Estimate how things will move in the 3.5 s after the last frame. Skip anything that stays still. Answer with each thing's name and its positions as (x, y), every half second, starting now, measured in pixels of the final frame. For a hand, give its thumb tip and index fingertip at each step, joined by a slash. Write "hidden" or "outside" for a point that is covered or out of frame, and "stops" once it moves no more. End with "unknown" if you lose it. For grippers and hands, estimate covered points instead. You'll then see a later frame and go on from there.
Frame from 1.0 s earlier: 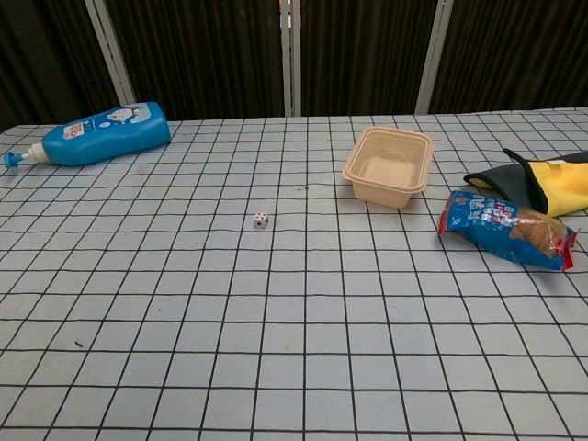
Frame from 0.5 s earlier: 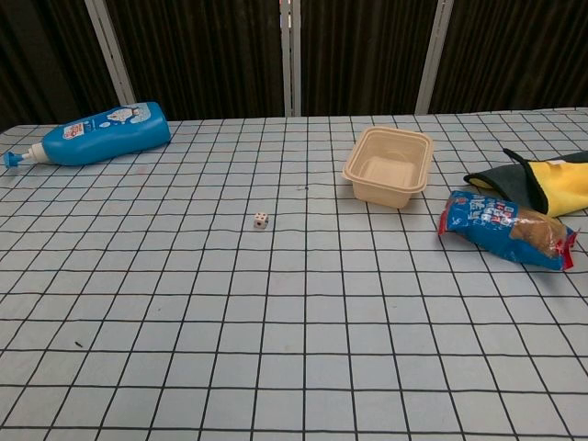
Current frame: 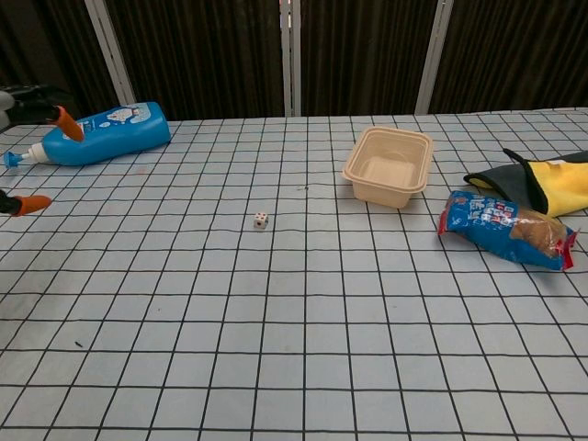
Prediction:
small white die: (261, 220) (261, 220) (261, 220) (261, 220) (261, 220) (262, 218) (251, 197) (199, 181)
robot hand: (51, 201)/(81, 140) (179, 206)/(195, 176) (220, 218)/(231, 195) (243, 223)/(253, 200) (253, 224)/(263, 205) (259, 222)/(267, 209) (251, 200)/(258, 190) (196, 185)/(207, 172)

